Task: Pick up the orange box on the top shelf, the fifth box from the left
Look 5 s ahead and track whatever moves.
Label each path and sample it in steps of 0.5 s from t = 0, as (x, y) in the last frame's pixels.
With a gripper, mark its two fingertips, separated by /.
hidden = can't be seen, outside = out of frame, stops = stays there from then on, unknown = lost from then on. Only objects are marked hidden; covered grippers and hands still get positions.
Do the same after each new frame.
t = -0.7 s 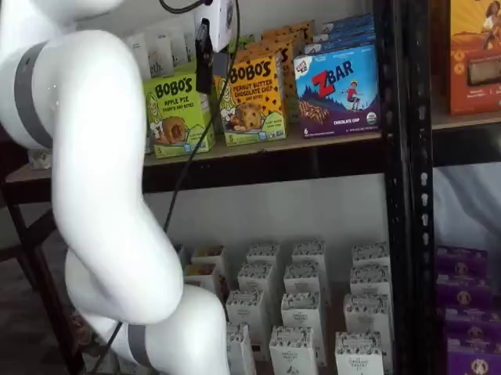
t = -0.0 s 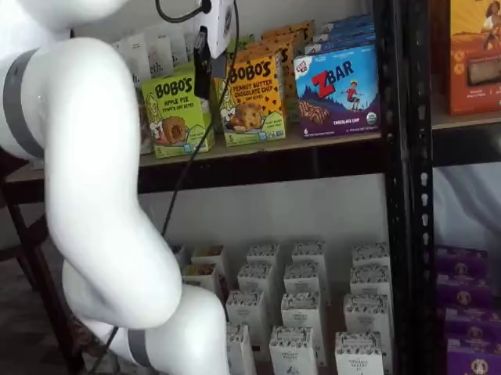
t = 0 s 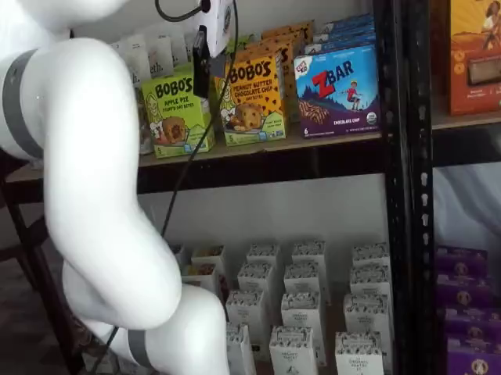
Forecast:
gripper: (204, 93)/(219, 75) (211, 83)/(226, 58) (234, 71)/(246, 42) (241, 69)/(252, 41) (248, 75)/(258, 49) (255, 77)/(265, 55) (256, 83)/(266, 63) (259, 88)/(267, 71) stops

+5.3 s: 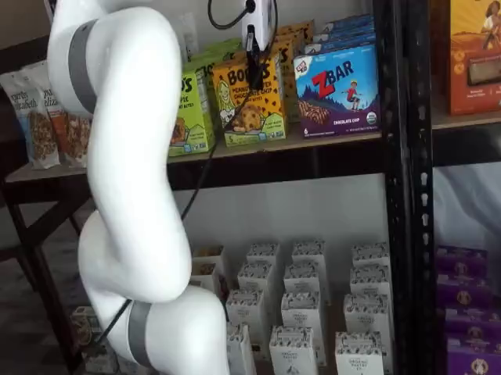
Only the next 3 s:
orange Bobo's peanut butter chocolate chip box: (250, 101) (250, 101) (250, 101) (249, 101) (245, 96) (224, 98) (209, 109)
gripper: (259, 84)/(266, 70) (258, 85)/(264, 72) (259, 85)/(263, 76) (259, 85)/(263, 77) (254, 80)/(258, 72) (231, 78)/(237, 70) (215, 96)/(222, 86)

